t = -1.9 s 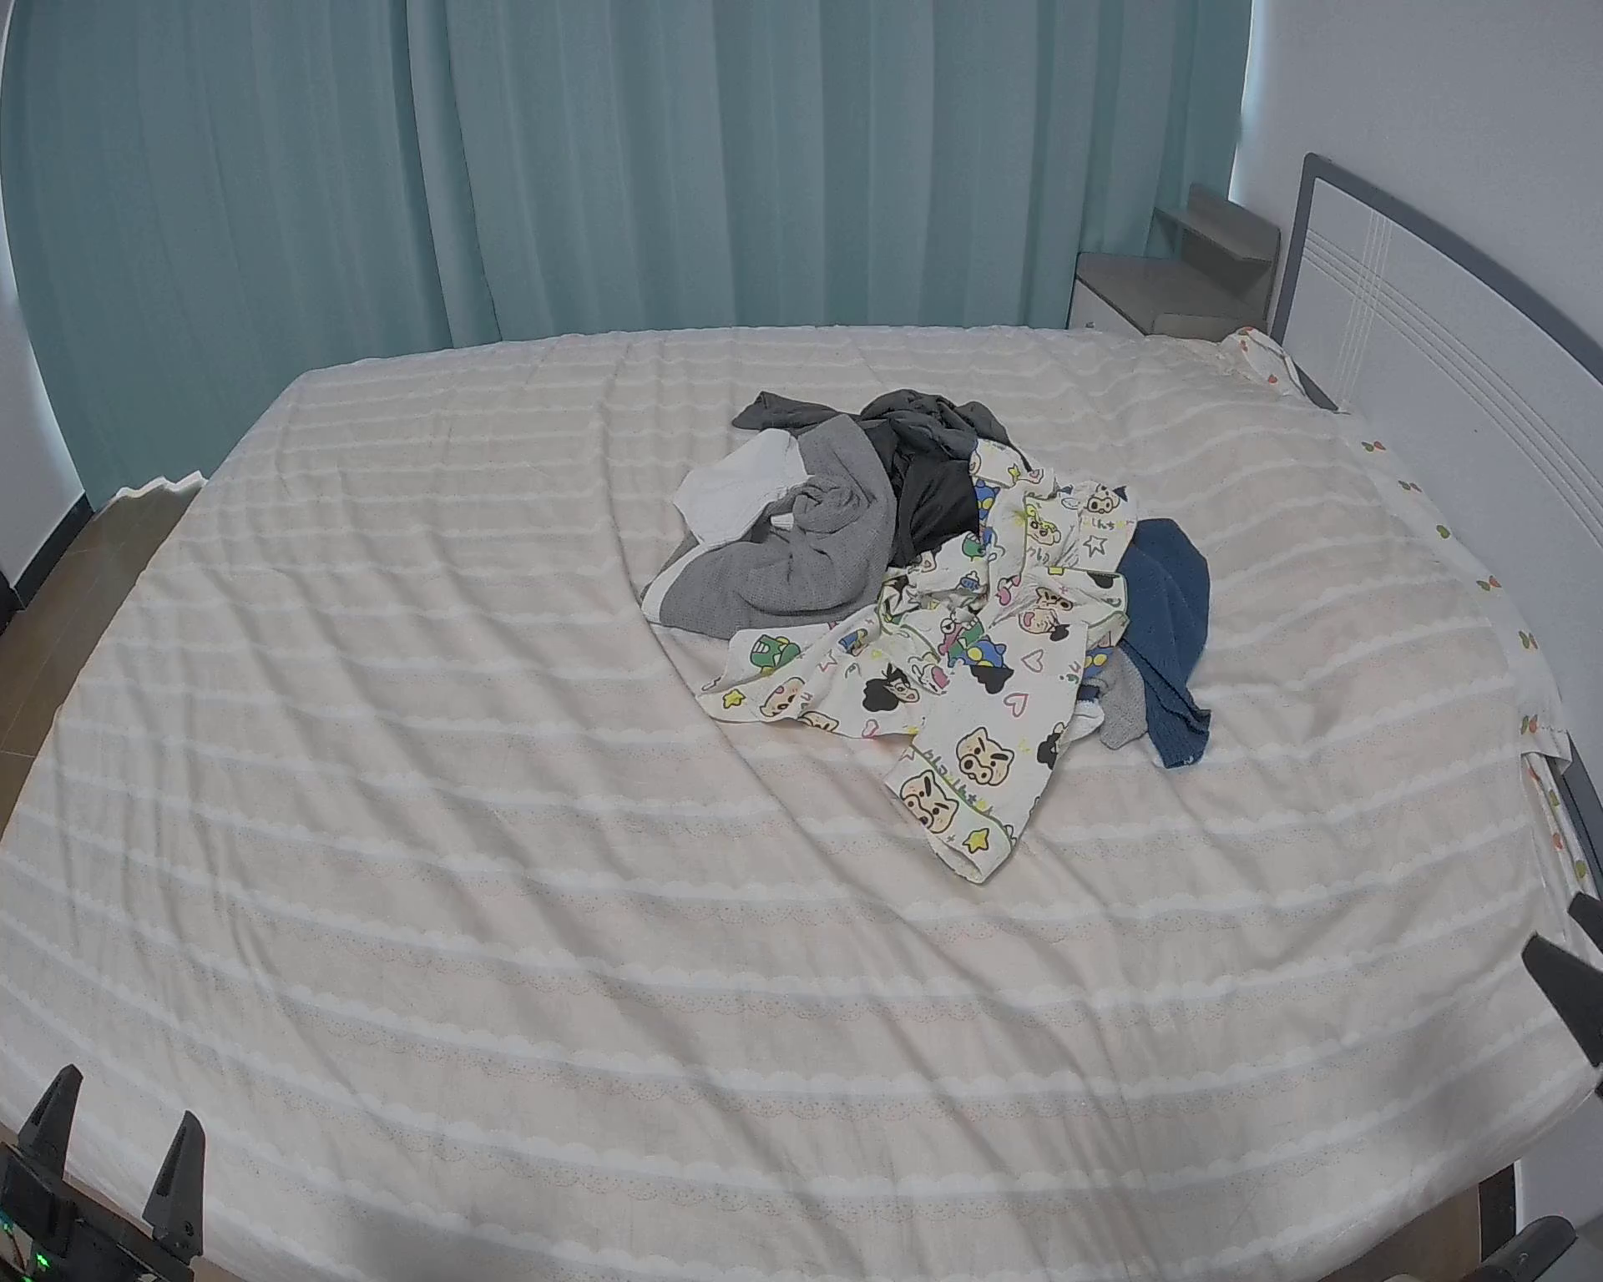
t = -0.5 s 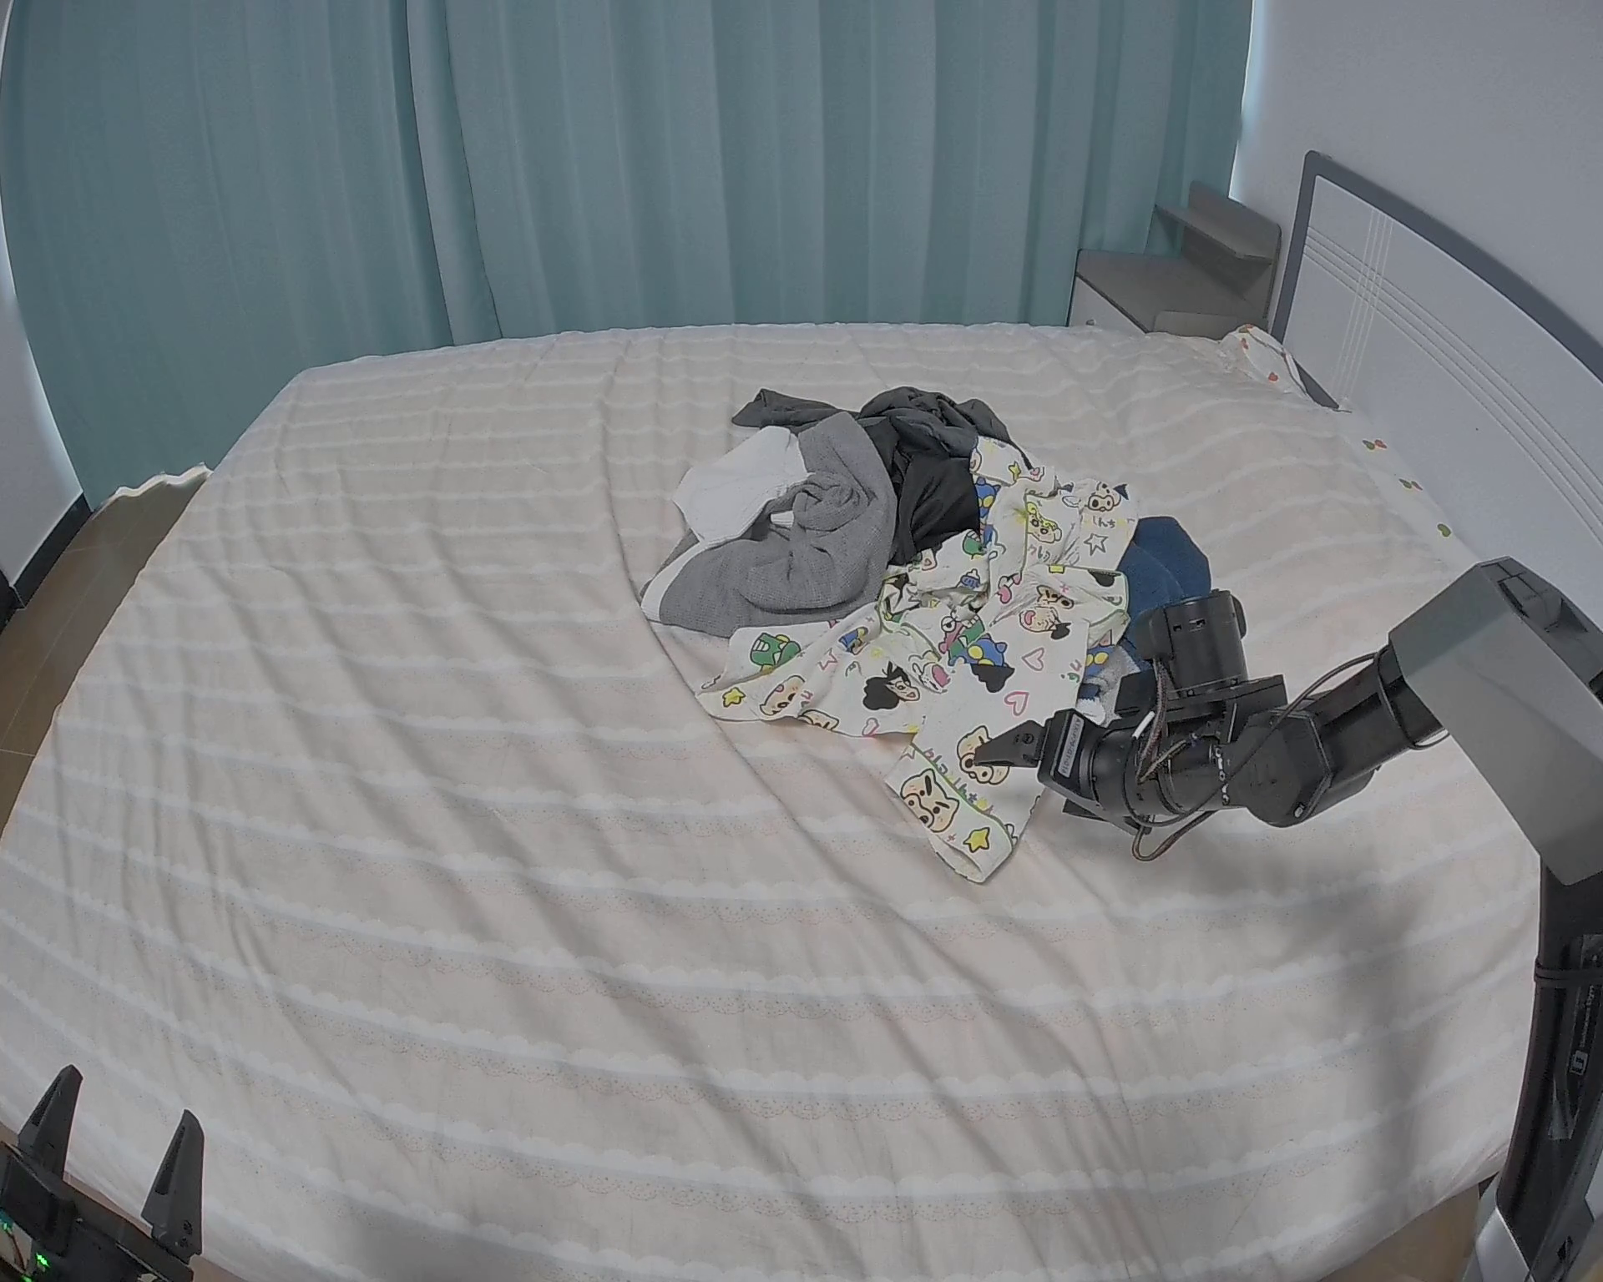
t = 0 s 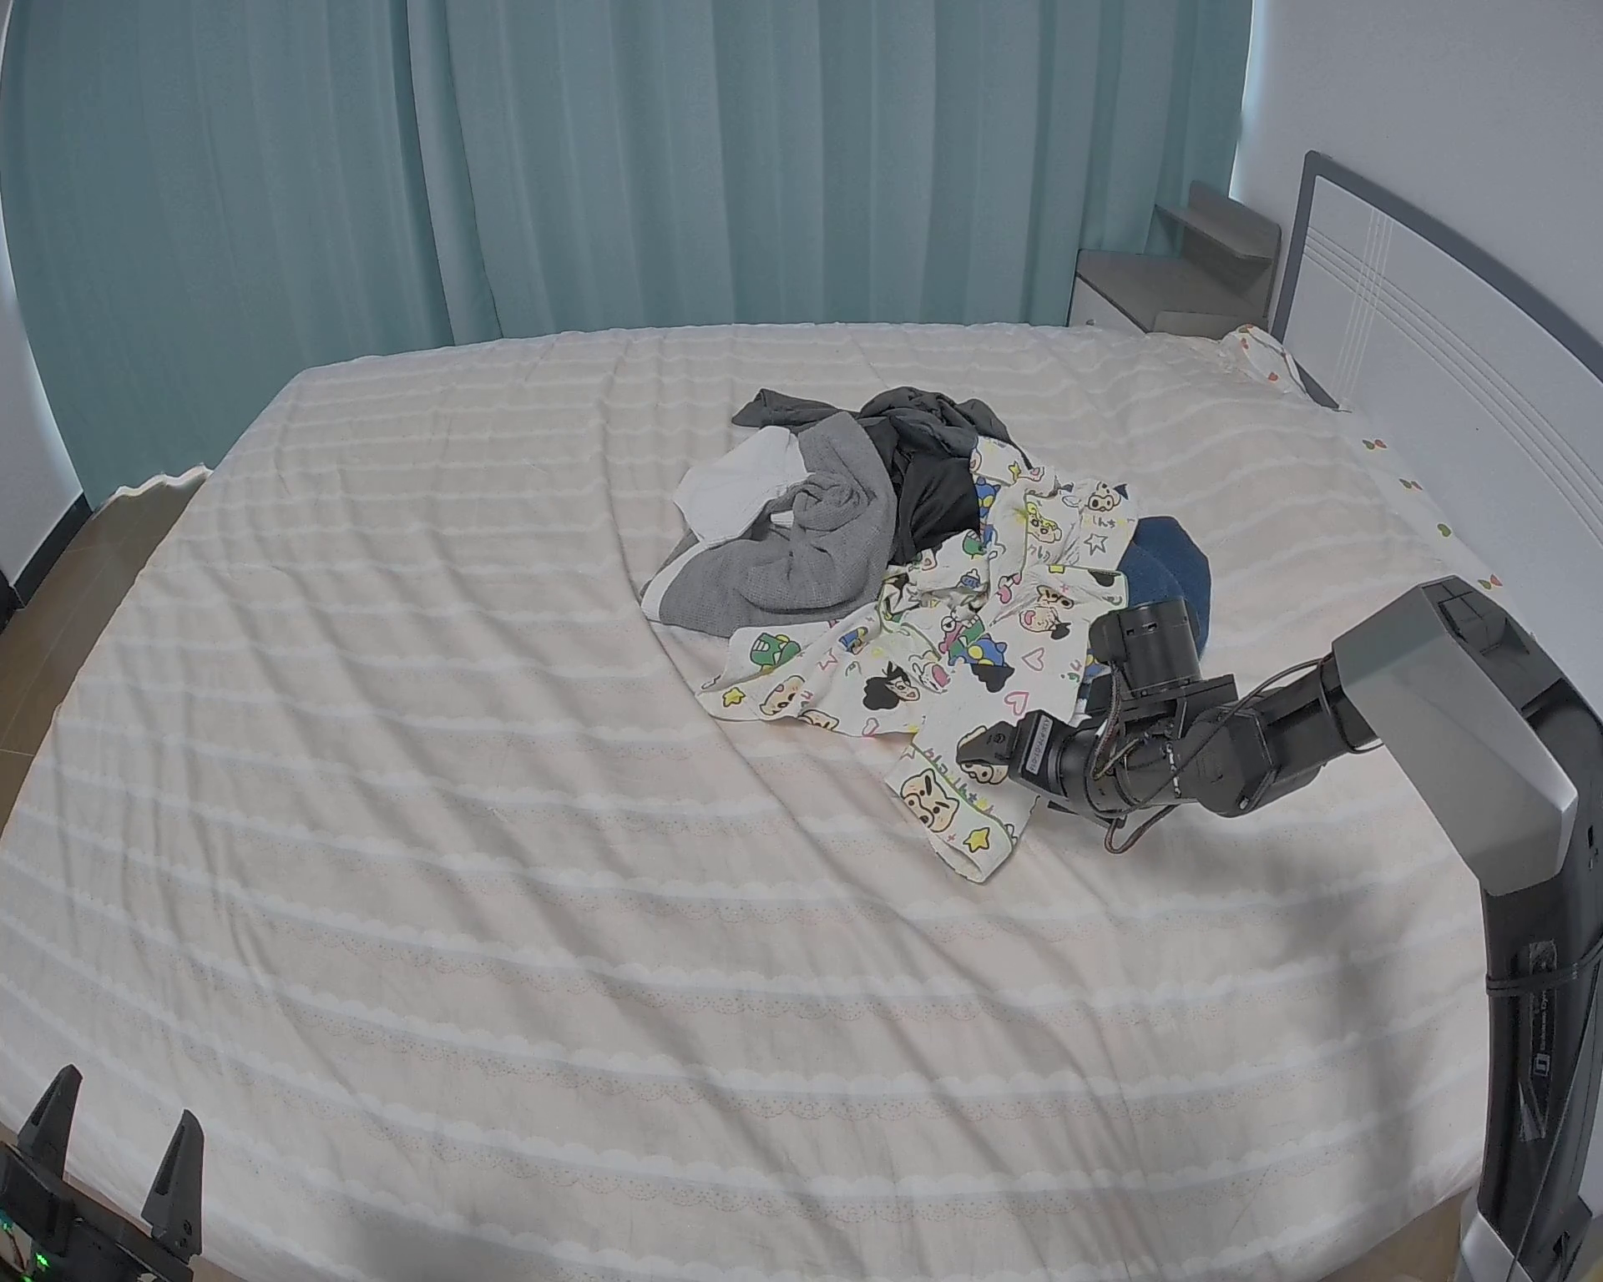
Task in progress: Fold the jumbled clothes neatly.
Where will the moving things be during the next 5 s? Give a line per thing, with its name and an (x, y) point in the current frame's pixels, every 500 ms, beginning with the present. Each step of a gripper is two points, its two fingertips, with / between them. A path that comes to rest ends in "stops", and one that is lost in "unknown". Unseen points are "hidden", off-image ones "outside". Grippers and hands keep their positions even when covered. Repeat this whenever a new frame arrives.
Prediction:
white cartoon-print pajama shirt: (957, 646) (957, 646) (956, 644) (968, 658) (986, 719) (1010, 783) (1033, 848) (1054, 923) (1077, 957) (1093, 951) (1100, 947)
robot's left gripper: (77, 1079)/(186, 1124) (77, 1079)/(186, 1124) (77, 1079)/(186, 1124) (77, 1078)/(187, 1125) (80, 1074)/(195, 1130) (94, 969)/(191, 1147) (405, 1018)/(486, 1196) (585, 1021)/(651, 1168) (624, 1009)/(695, 1137) (682, 1038)/(762, 1149) (712, 996)/(800, 1096)
robot's right gripper: (960, 744)/(1047, 789) (934, 739)/(1021, 782) (964, 754)/(968, 756) (986, 767)/(990, 770) (1061, 866)/(1065, 868) (1143, 870)/(1146, 872) (1215, 821)/(1215, 822) (1240, 809)/(1238, 809) (1257, 778)/(1254, 778) (1248, 765)/(1244, 765) (1258, 753)/(1253, 753)

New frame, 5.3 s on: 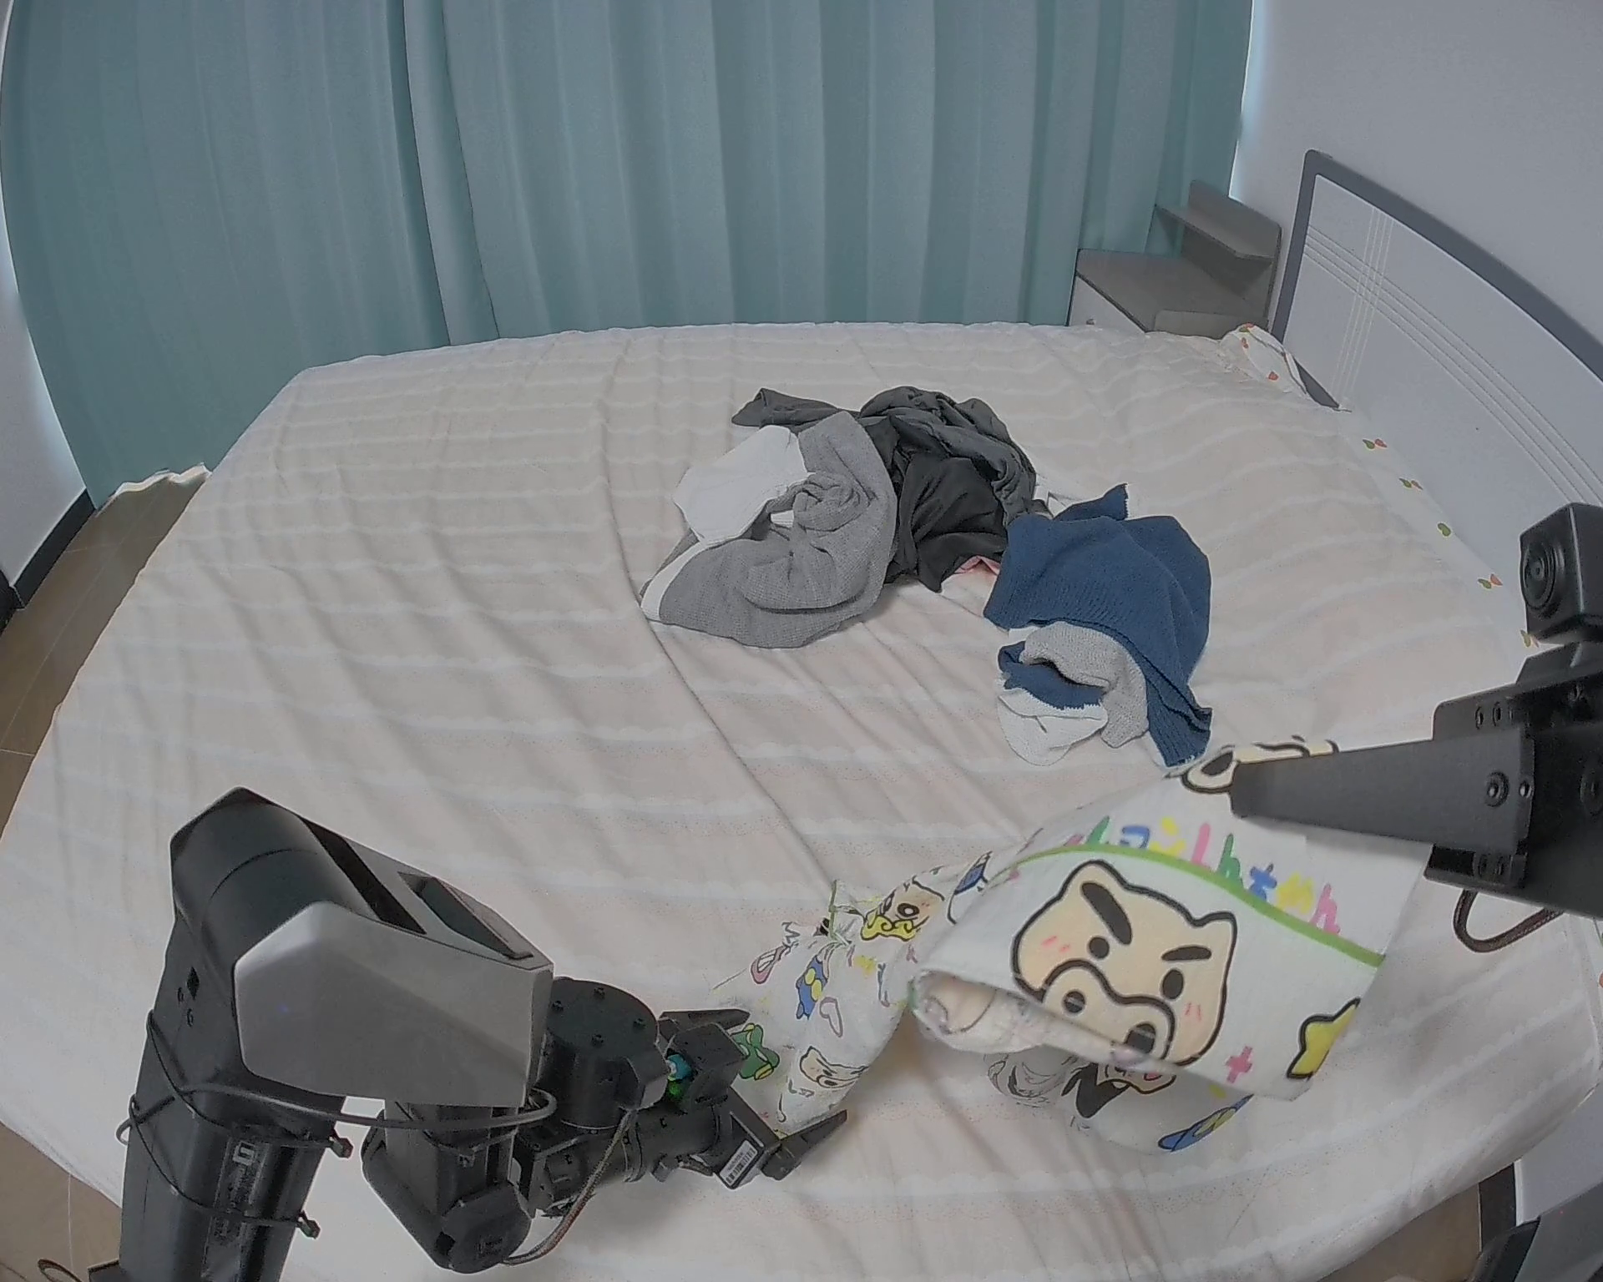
white cartoon-print pajama shirt: (1102, 947) (1105, 945) (1113, 938) (1087, 906) (1000, 795) (884, 590) (825, 509) (817, 536) (817, 564) (819, 581) (825, 554)
robot's left gripper: (742, 1013)/(835, 1107) (756, 1006)/(857, 1092) (794, 1056)/(799, 1060) (674, 923)/(680, 926) (474, 592)/(480, 593) (296, 239)/(302, 237) (186, 144)/(191, 140) (178, 165)/(183, 162) (182, 199)/(187, 197) (171, 207)/(177, 204) (163, 213)/(168, 211)
robot's right gripper: (1259, 748)/(1254, 748) (1257, 749)/(1253, 749) (1271, 720)/(1267, 721) (1341, 634)/(1340, 637) (1421, 541)/(1420, 545) (1462, 369)/(1461, 374) (1497, 311)/(1496, 315) (1511, 267)/(1510, 271) (1509, 276)/(1508, 281) stops

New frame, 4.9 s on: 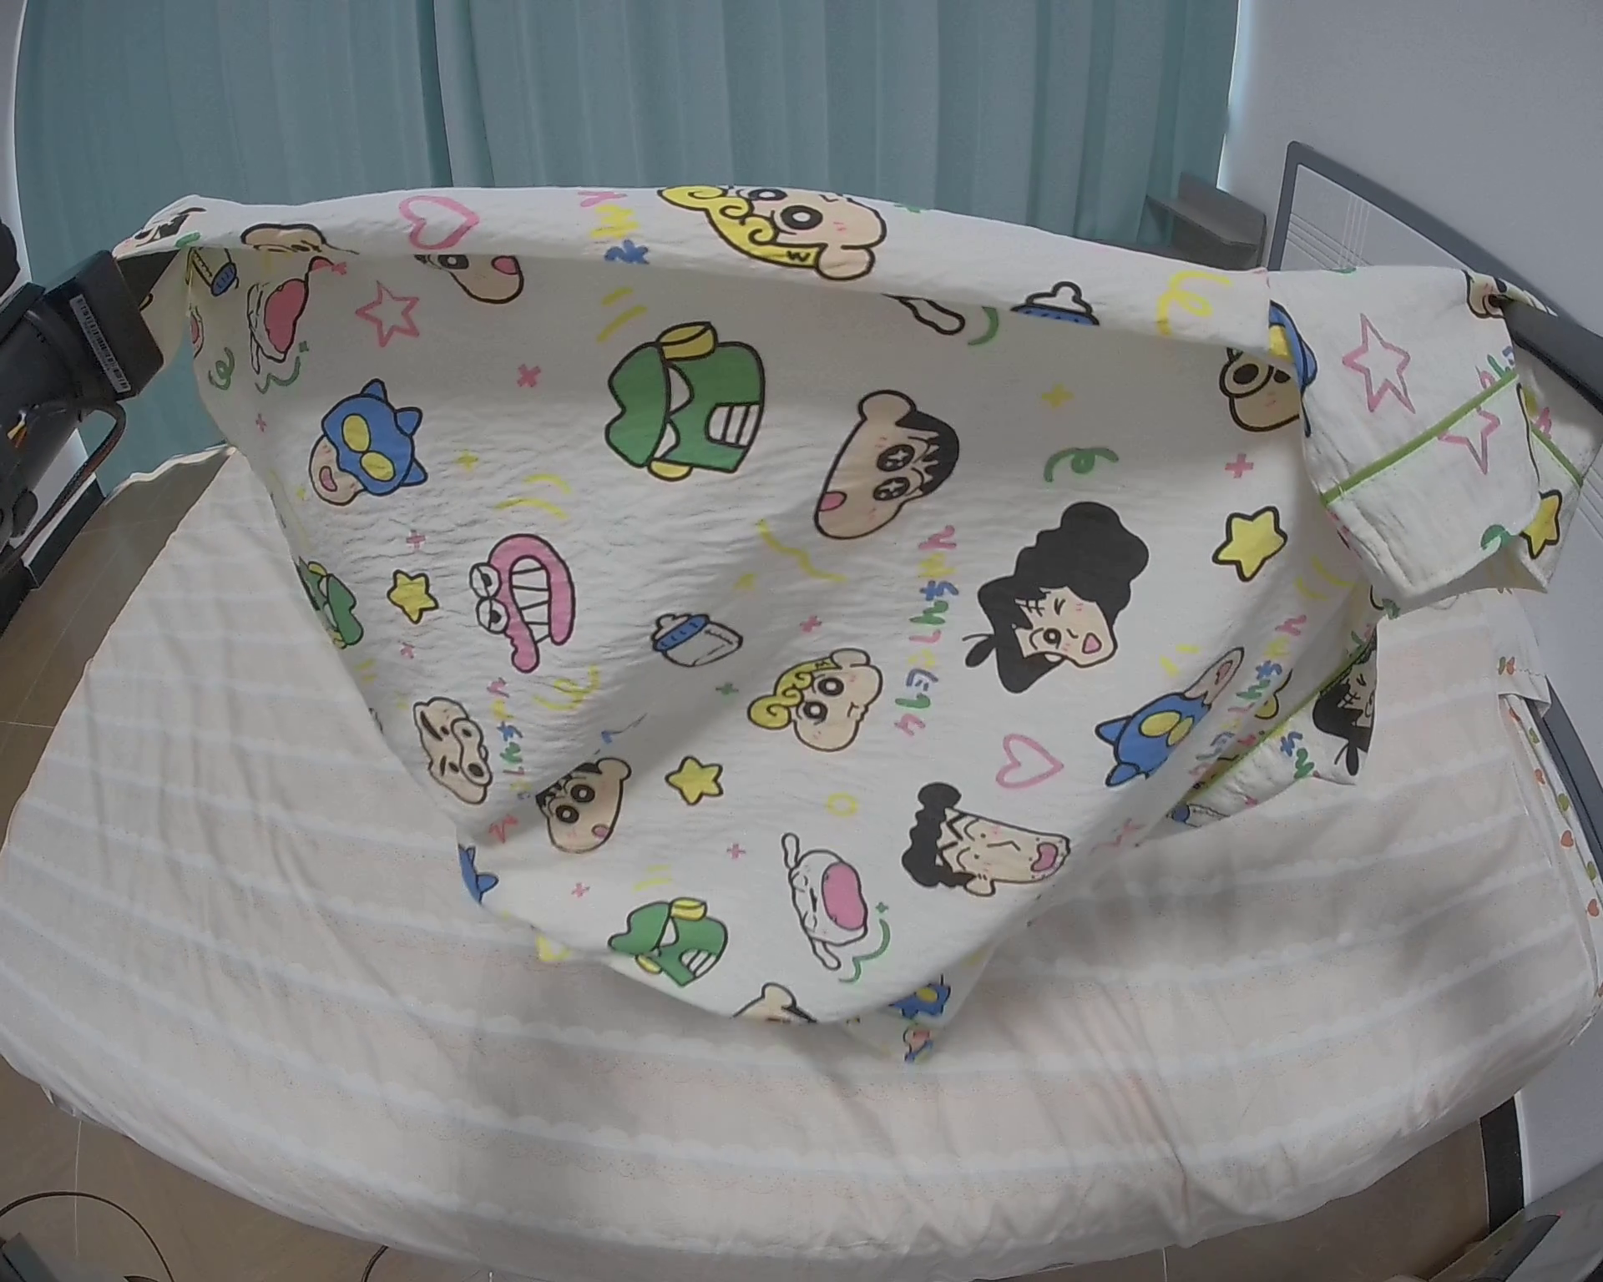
white cartoon-print pajama shirt: (827, 561) (817, 526) (810, 533) (803, 540) (792, 601) (792, 631) (766, 408) (825, 515) (878, 656) (865, 890) (834, 1022)
robot's left gripper: (165, 214)/(170, 212) (150, 213)/(155, 210) (133, 221)/(139, 218) (123, 237)/(128, 235) (124, 248)/(129, 245) (159, 295)/(164, 293) (236, 142)/(241, 140) (344, 220)/(349, 219) (410, 568)/(415, 569) (398, 979)/(403, 982) (399, 1164)/(403, 1167)
robot's right gripper: (1503, 285)/(1502, 289) (1500, 283)/(1499, 287) (1493, 284)/(1492, 288) (1483, 294)/(1482, 298) (1464, 293)/(1463, 297) (1420, 291)/(1420, 295) (1337, 137)/(1339, 142) (1265, 165)/(1268, 169) (1256, 511)/(1258, 513) (1256, 996)/(1258, 994) (1218, 1206)/(1221, 1203)

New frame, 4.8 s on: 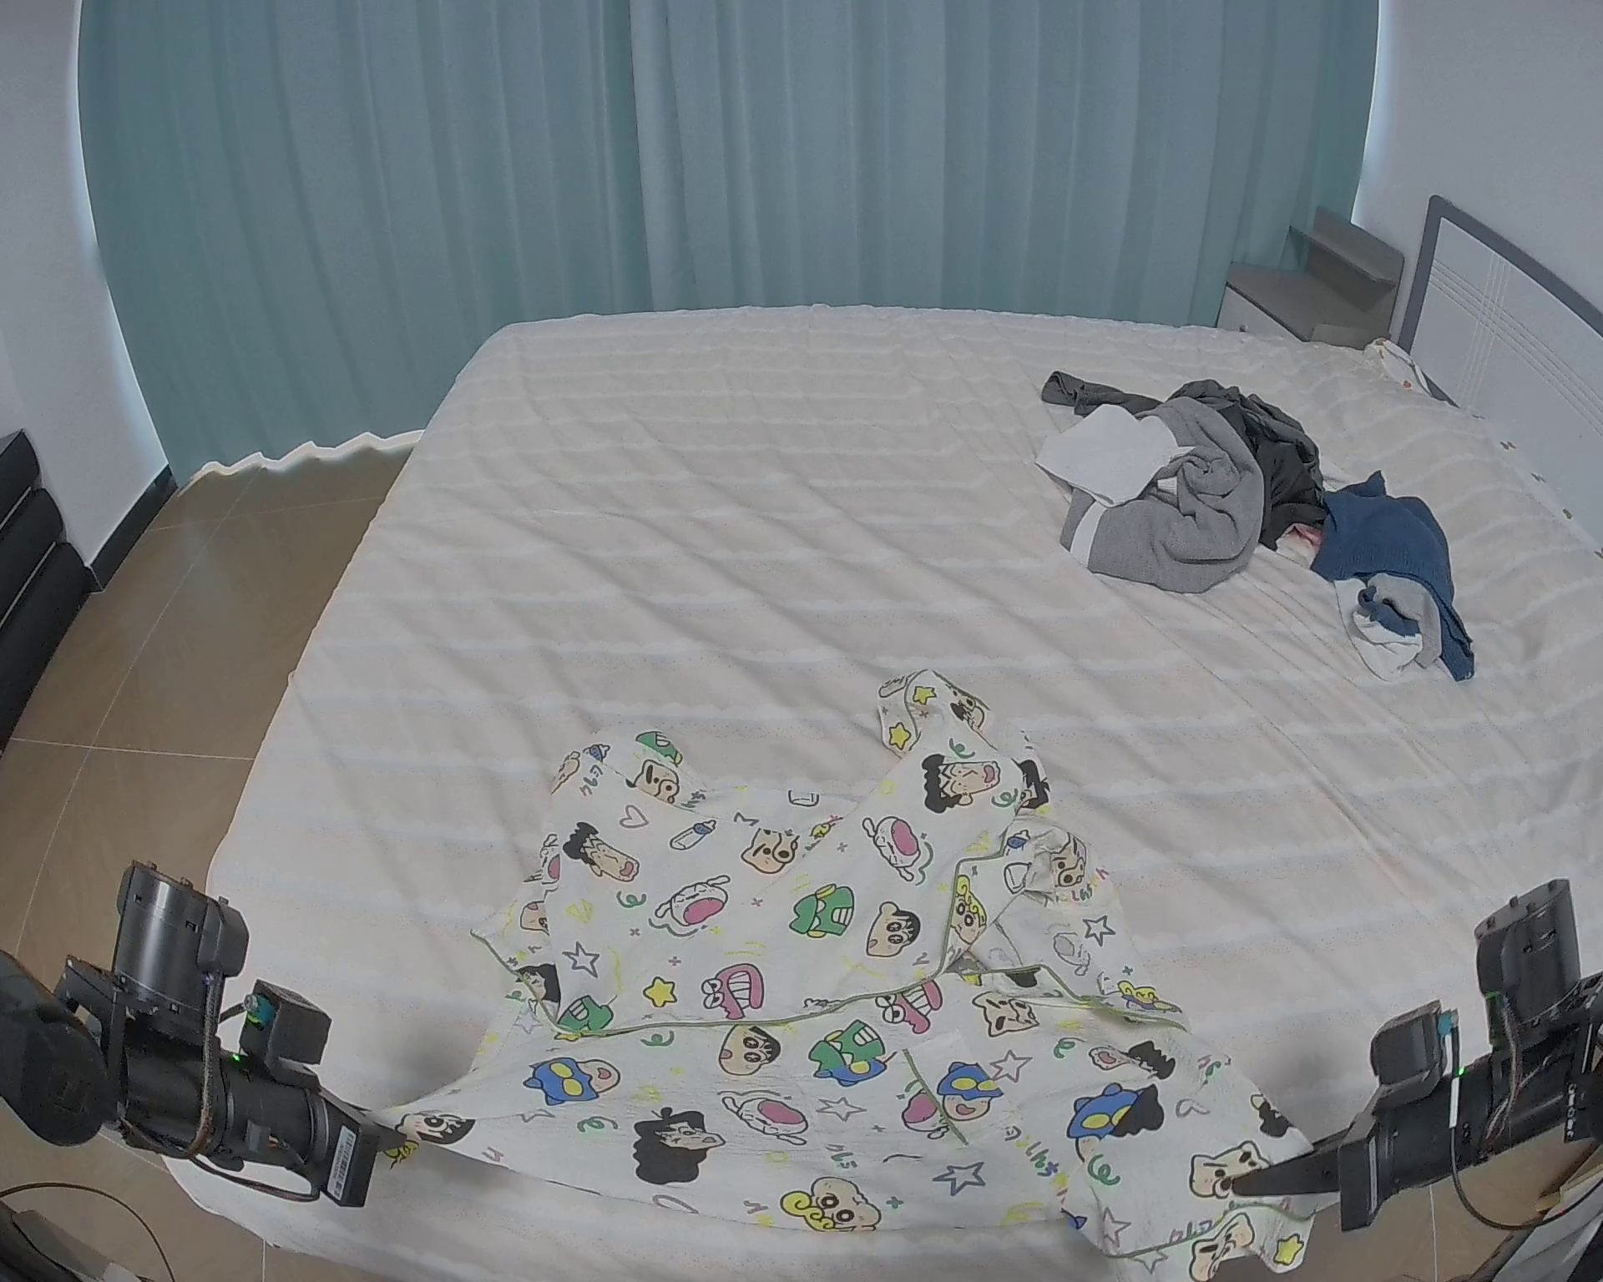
white cartoon-print pajama shirt: (839, 1014) (827, 1034) (817, 1042) (817, 1042) (817, 1042) (817, 1042) (812, 1037) (796, 1023) stops
robot's left gripper: (394, 1130)/(399, 1133) (406, 1200)/(411, 1203) (375, 1167)/(479, 1235) (385, 910)/(490, 936) (441, 930)/(535, 937) (464, 955)/(551, 957) (481, 948)/(486, 948) (423, 895)/(427, 895) (378, 912)/(442, 909) (364, 893)/(447, 885) (422, 750)/(503, 727)
robot's right gripper: (1235, 1168)/(1238, 1165) (1201, 1224)/(1204, 1221) (1160, 1260)/(1234, 1188) (1162, 1175)/(1238, 1114) (1174, 1155)/(1247, 1095) (1175, 1156)/(1248, 1095) (1177, 1157)/(1250, 1095) (1181, 1155)/(1254, 1093) (1182, 1154)/(1254, 1092) (1135, 999)/(1218, 969) (1046, 979)/(1142, 967)

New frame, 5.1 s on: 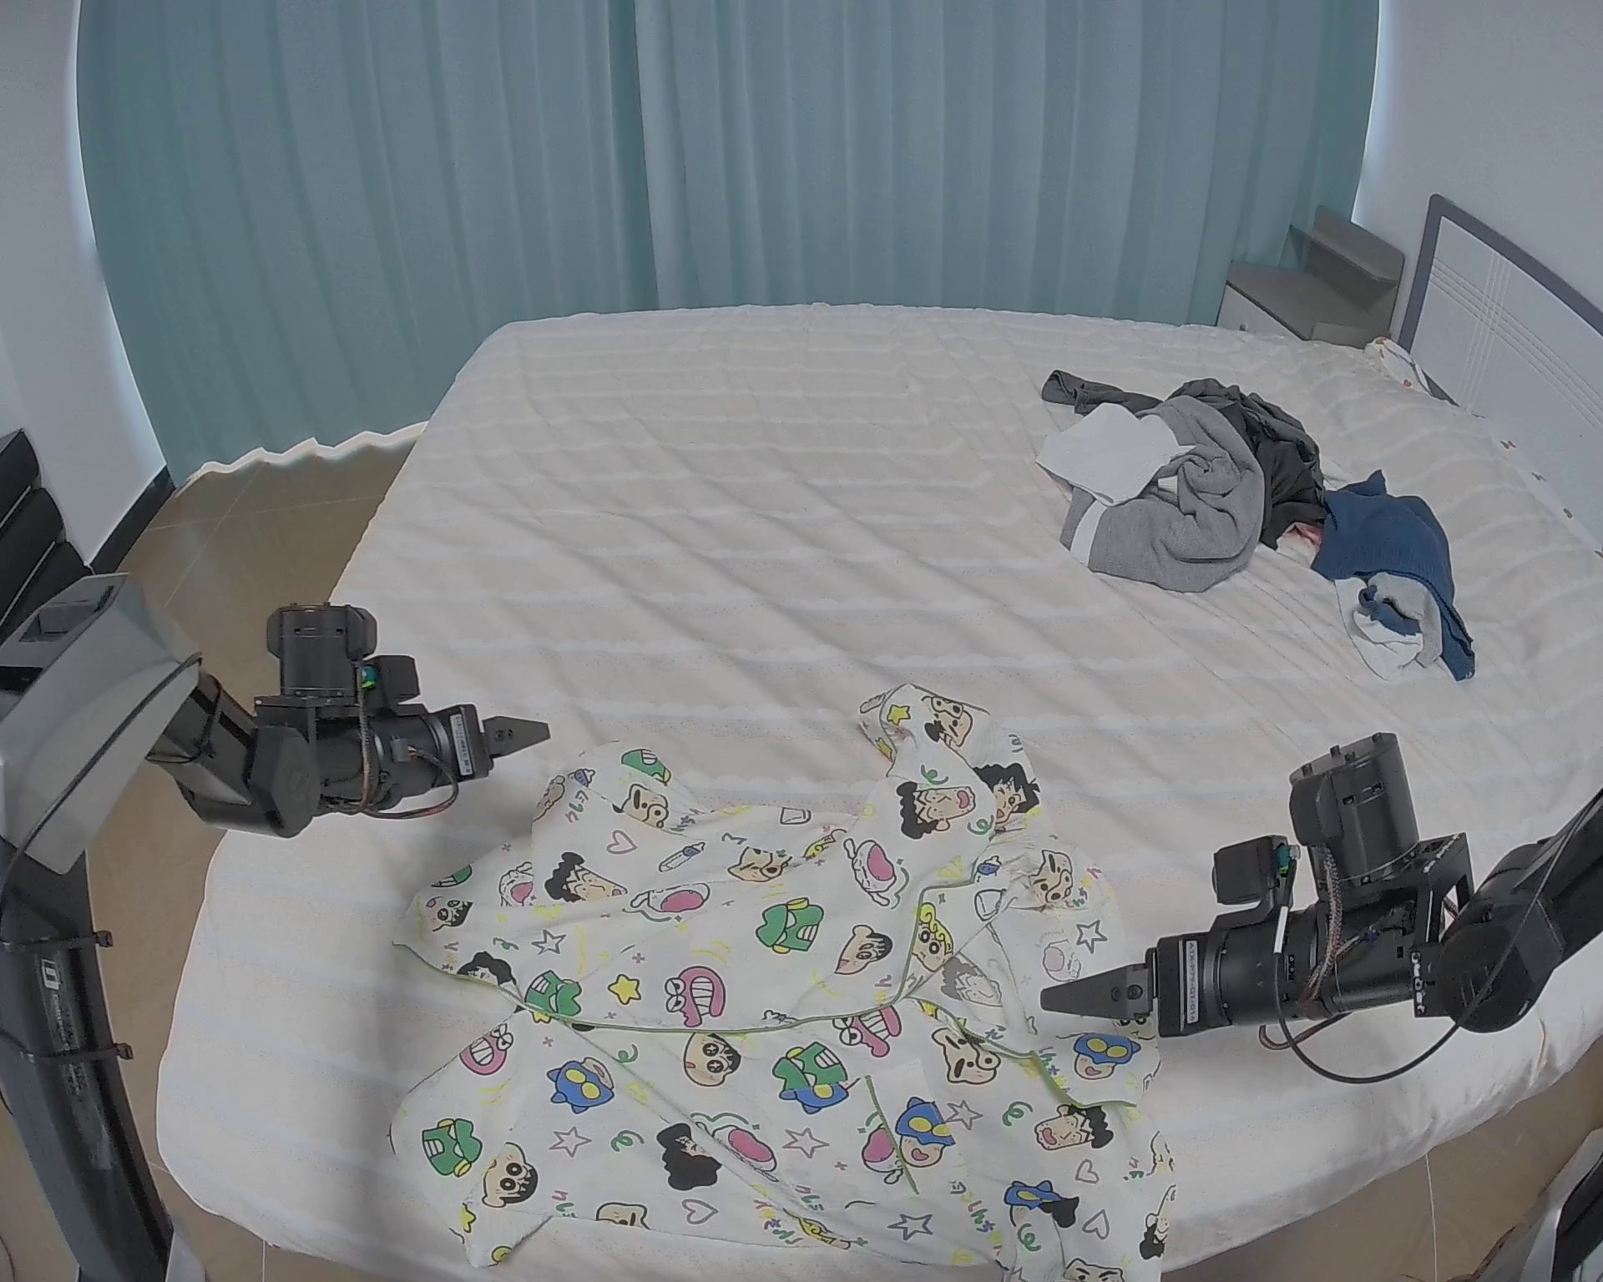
white cartoon-print pajama shirt: (789, 1017) (789, 1017) (789, 1017) (787, 1013) (776, 1000) (772, 996) (780, 993) (802, 986) (833, 960) (857, 944) (869, 940)
robot's left gripper: (452, 751)/(532, 729) (511, 807)/(586, 775) (537, 820)/(606, 793) (554, 771)/(558, 770) (476, 670)/(480, 668) (467, 651)/(471, 649) (471, 665)/(475, 664) (461, 675)/(465, 674) (473, 657)/(477, 656) (499, 665)/(503, 664) (519, 677)/(523, 676)
robot's right gripper: (1043, 983)/(1139, 970) (1044, 1012)/(1140, 989) (1047, 1025)/(1143, 1000) (1026, 912)/(1130, 903) (961, 820)/(1066, 826) (962, 845)/(1062, 852) (1014, 865)/(1022, 866) (1088, 831)/(1093, 832) (1136, 783)/(1140, 785) (1165, 765)/(1170, 767) (1197, 751)/(1201, 754)

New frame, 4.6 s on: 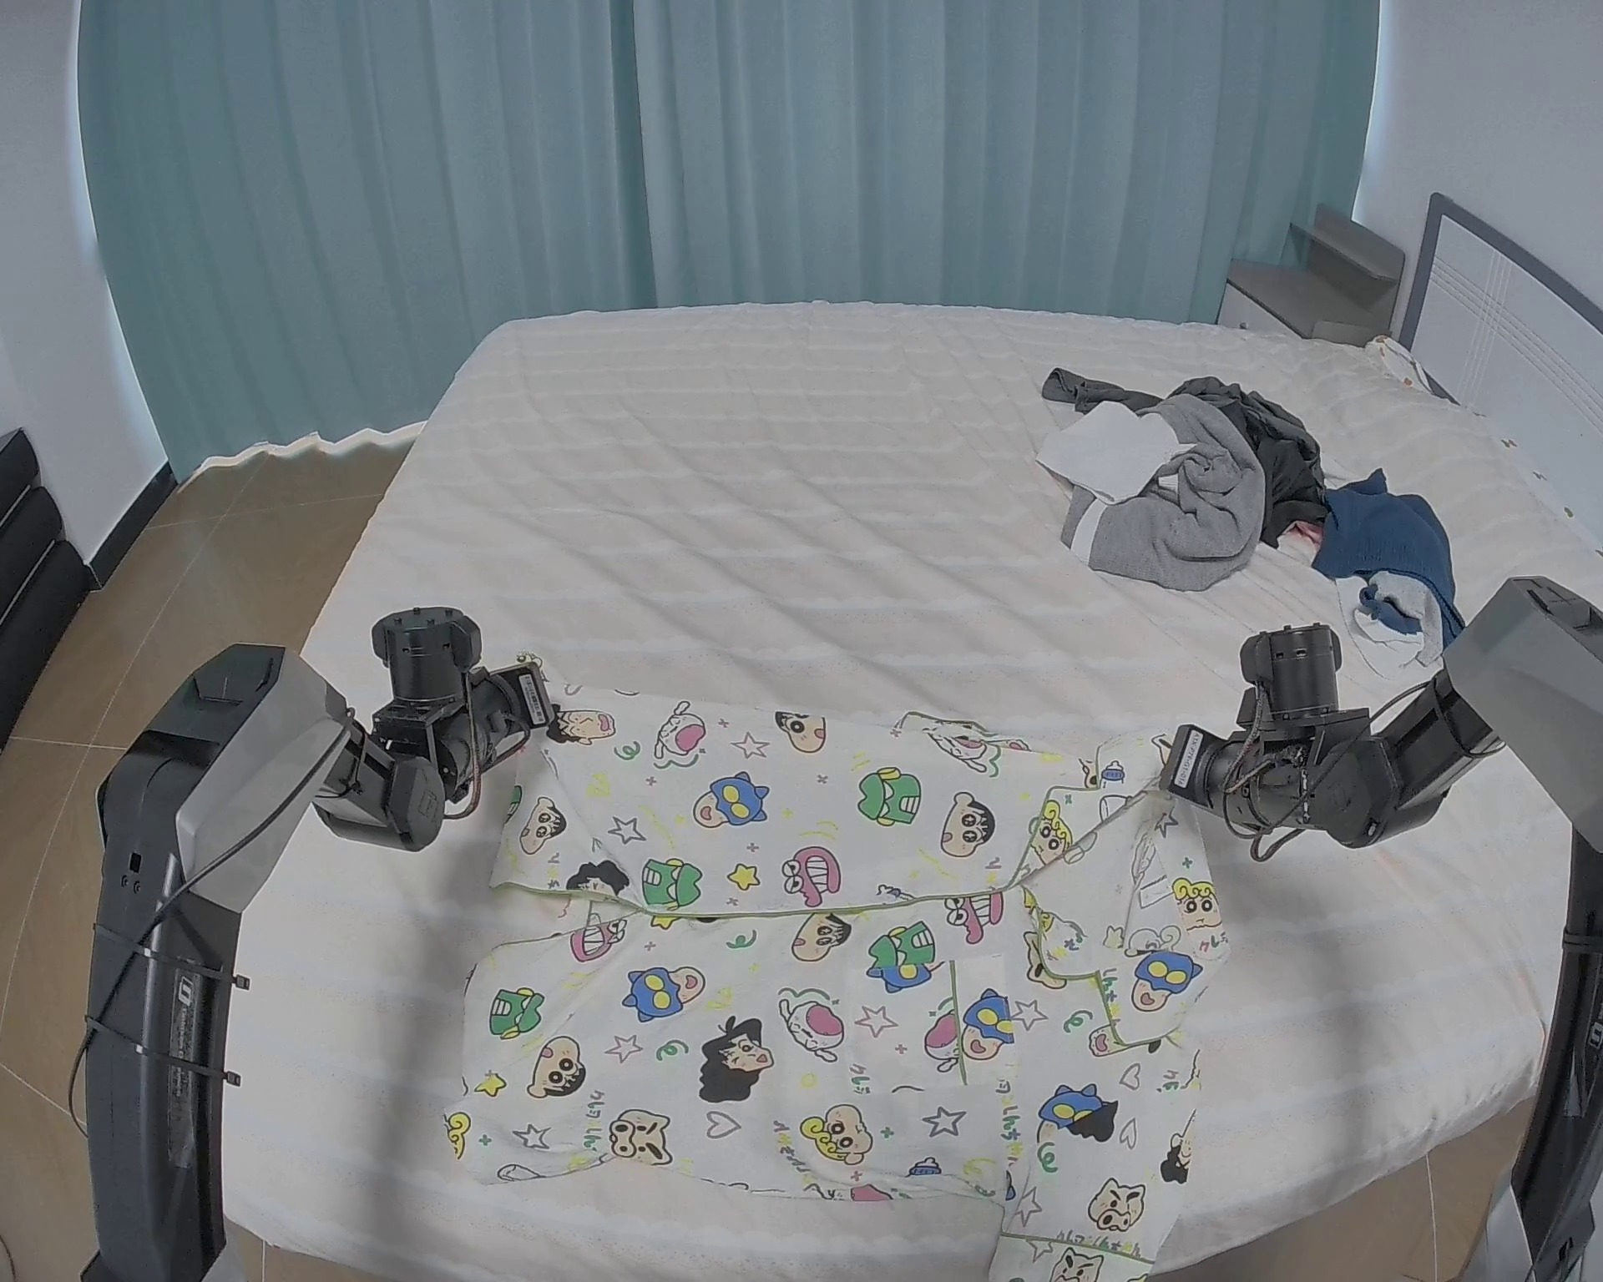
robot's left gripper: (505, 672)/(509, 671) (520, 675)/(524, 674) (533, 685)/(537, 684) (545, 681)/(549, 681) (494, 686)/(585, 665) (473, 736)/(560, 713) (475, 949)/(551, 932) (512, 957)/(589, 947) (531, 953)/(590, 945) (537, 930)/(541, 929) (507, 910)/(511, 909)
robot's right gripper: (1175, 764)/(1179, 766) (1201, 750)/(1205, 752) (1220, 742)/(1224, 745) (1227, 741)/(1231, 743) (1187, 728)/(1268, 770) (1205, 736)/(1286, 781) (1212, 868)/(1302, 904) (1206, 898)/(1297, 933) (1205, 899)/(1296, 934) (1205, 907)/(1296, 942) (1206, 916)/(1297, 950)

